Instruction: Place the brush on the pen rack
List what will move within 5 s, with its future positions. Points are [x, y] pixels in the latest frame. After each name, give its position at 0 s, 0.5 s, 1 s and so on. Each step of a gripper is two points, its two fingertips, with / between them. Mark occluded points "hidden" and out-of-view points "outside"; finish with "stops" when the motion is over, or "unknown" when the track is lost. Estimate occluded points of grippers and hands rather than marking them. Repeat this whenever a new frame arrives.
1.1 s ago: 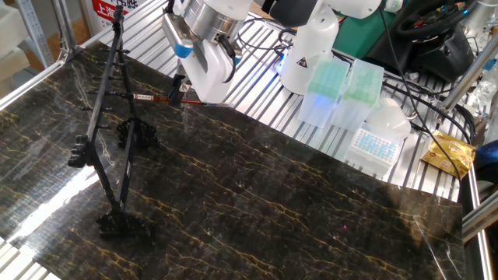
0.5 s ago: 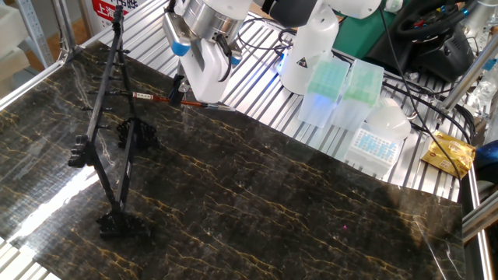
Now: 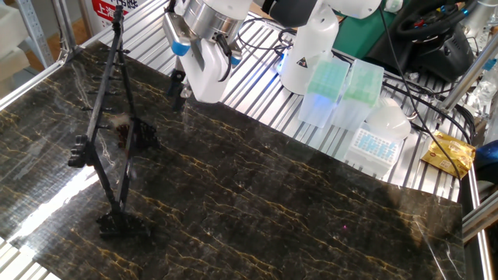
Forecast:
red-handled calligraphy brush: [131, 140] [126, 136] [122, 148] [124, 143] [124, 142] [124, 143] [123, 145] [123, 146] [124, 142] [123, 148] [123, 147]
gripper: [173, 103]/[173, 104] [173, 103]/[173, 104] [168, 90]/[179, 119] [176, 89]/[188, 119] [187, 87]/[208, 116] [197, 84]/[224, 110] [202, 83]/[236, 105] [202, 83]/[236, 105] [202, 83]/[236, 105] [221, 93]/[221, 93] [233, 96]/[233, 96]

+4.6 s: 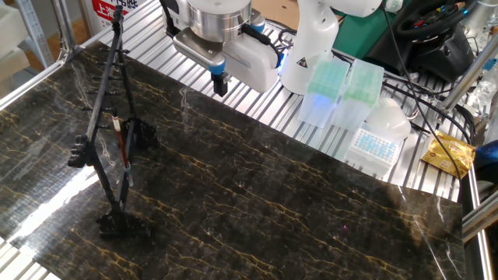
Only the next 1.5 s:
gripper: [221, 93]/[221, 93] [233, 96]/[233, 96] [240, 97]/[240, 97] [239, 98]/[239, 98]

